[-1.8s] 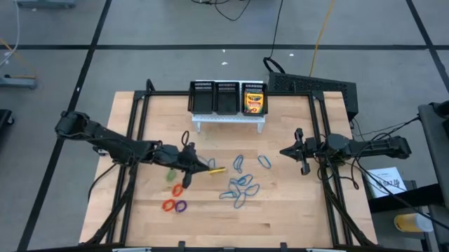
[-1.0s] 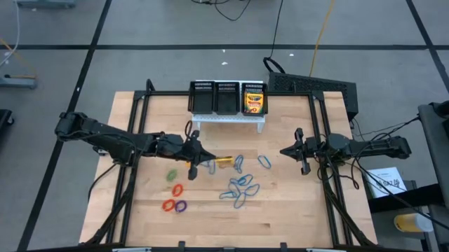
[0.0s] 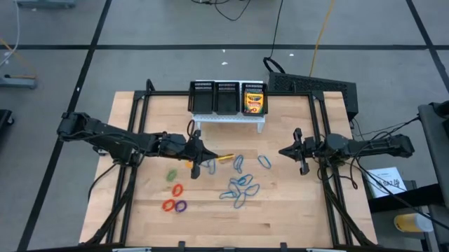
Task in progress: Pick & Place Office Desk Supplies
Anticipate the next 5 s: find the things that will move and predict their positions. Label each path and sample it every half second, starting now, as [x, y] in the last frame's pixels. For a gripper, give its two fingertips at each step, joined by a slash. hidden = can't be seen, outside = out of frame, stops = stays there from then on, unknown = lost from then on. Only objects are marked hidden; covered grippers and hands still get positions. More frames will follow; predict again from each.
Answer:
yellow crayon box: [225, 158] [226, 158] [226, 157] [227, 156] [228, 157] [229, 155] [230, 156] [231, 157] [233, 157] [241, 154] [250, 150]
robot's left gripper: [218, 156]/[218, 156] [218, 156]/[218, 156] [218, 156]/[218, 156] [220, 155]/[220, 155] [220, 156]/[220, 156] [222, 154]/[222, 154] [223, 154]/[223, 154] [223, 157]/[223, 157] [224, 156]/[224, 157] [223, 150]/[224, 156] [205, 135]/[207, 145]
robot's right gripper: [279, 152]/[279, 152] [277, 153]/[277, 153] [277, 153]/[277, 153] [276, 149]/[276, 148] [272, 148]/[272, 141] [261, 152]/[262, 141] [243, 159]/[243, 148] [235, 160]/[235, 151] [235, 159]/[235, 157] [236, 158]/[236, 157] [248, 151]/[248, 150]

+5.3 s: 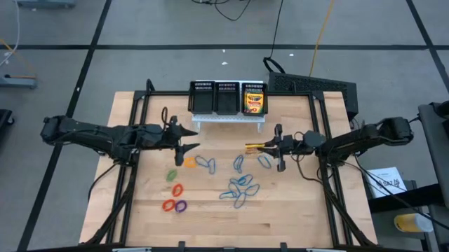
yellow crayon box: [255, 148] [257, 147] [260, 147] [262, 146] [263, 146] [265, 146] [267, 147] [268, 146] [270, 144] [264, 119] [259, 103]
robot's left gripper: [198, 134]/[200, 144] [190, 134]/[191, 144] [181, 135]/[183, 144] [179, 135]/[180, 145] stops
robot's right gripper: [257, 147]/[257, 146] [264, 146]/[264, 145] [264, 146]/[264, 145] [265, 145]/[265, 143] [266, 144]/[266, 142] [269, 145]/[269, 144] [271, 146]/[271, 145] [273, 145]/[273, 144] [273, 145]/[273, 143] [270, 120]/[271, 119] [262, 92]/[262, 91]

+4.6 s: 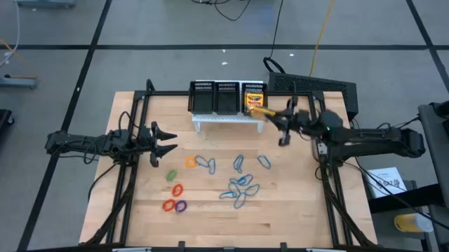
yellow crayon box: [262, 113] [258, 100] stops
robot's right gripper: [267, 112]/[267, 111] [261, 92]/[261, 91] [256, 99]/[256, 98] [260, 101]/[260, 99] [260, 102]/[260, 100] [260, 100]/[261, 95] [259, 99]/[262, 89] [258, 99]/[261, 89] [254, 101]/[257, 91] [254, 96]/[258, 86] [251, 110]/[254, 99]

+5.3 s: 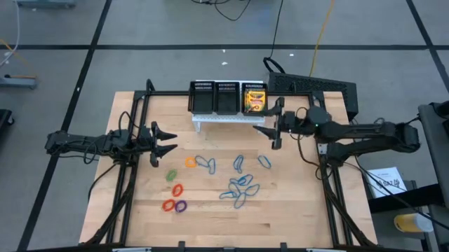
blue rubber band: [265, 162] [265, 162] [265, 162] [265, 162] [265, 162] [264, 161] [262, 160] [256, 153] [252, 150] [247, 149] [242, 148]
robot's left gripper: [177, 136]/[178, 146] [177, 136]/[178, 146] [177, 136]/[178, 146] [177, 136]/[178, 146] [177, 136]/[178, 146] [177, 136]/[178, 146] [177, 136]/[178, 146] [176, 134]/[176, 143] [173, 129]/[173, 138] [189, 137]/[188, 146] [213, 141]/[213, 151]
robot's right gripper: [255, 124]/[256, 113] [260, 146]/[262, 136] [264, 155]/[266, 146] [262, 159]/[265, 151] [260, 160]/[262, 152] [260, 157]/[261, 155] [258, 154]/[258, 154] [253, 148]/[253, 148] [249, 144]/[249, 144] [249, 143]/[249, 143] [238, 144]/[238, 144]

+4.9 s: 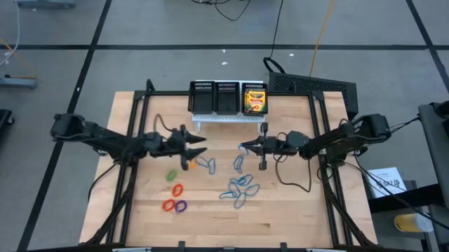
blue rubber band: [243, 149] [238, 146] [238, 146] [237, 146] [234, 145] [231, 141] [227, 120] [221, 100] [228, 99] stops
robot's left gripper: [207, 140]/[208, 149] [229, 142]/[230, 152] [238, 144]/[239, 154] [238, 145]/[239, 151] [239, 148]/[239, 149] [234, 143]/[234, 143] [230, 120]/[230, 120] [224, 97]/[224, 97] [230, 95]/[230, 95] [230, 95]/[230, 95] [227, 92]/[231, 96]
robot's right gripper: [241, 144]/[241, 144] [236, 140]/[236, 140] [237, 140]/[237, 140] [236, 140]/[236, 140] [236, 140]/[236, 140] [248, 140]/[249, 133] [258, 140]/[259, 133] stops

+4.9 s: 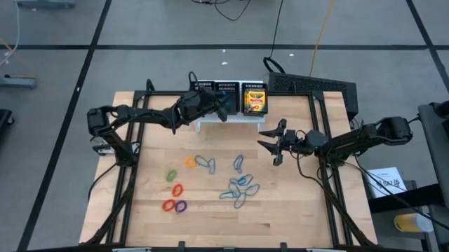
blue rubber band: [226, 97] [224, 96] [226, 97] [224, 104] [224, 108] stops
robot's left gripper: [227, 93]/[230, 95] [226, 91]/[232, 97] [229, 92]/[236, 99] [222, 92]/[230, 99] [225, 99]/[232, 107] [228, 99]/[234, 108] [216, 118]/[219, 130] [196, 124]/[198, 137] [197, 129]/[198, 141] stops
robot's right gripper: [258, 140]/[259, 132] [258, 140]/[259, 132] [258, 140]/[259, 132] [258, 140]/[259, 132] [258, 140]/[259, 132] [257, 140]/[258, 133] [257, 151]/[257, 144] [258, 173]/[257, 165] [257, 182]/[256, 174] [252, 192]/[250, 184] [252, 192]/[251, 185]

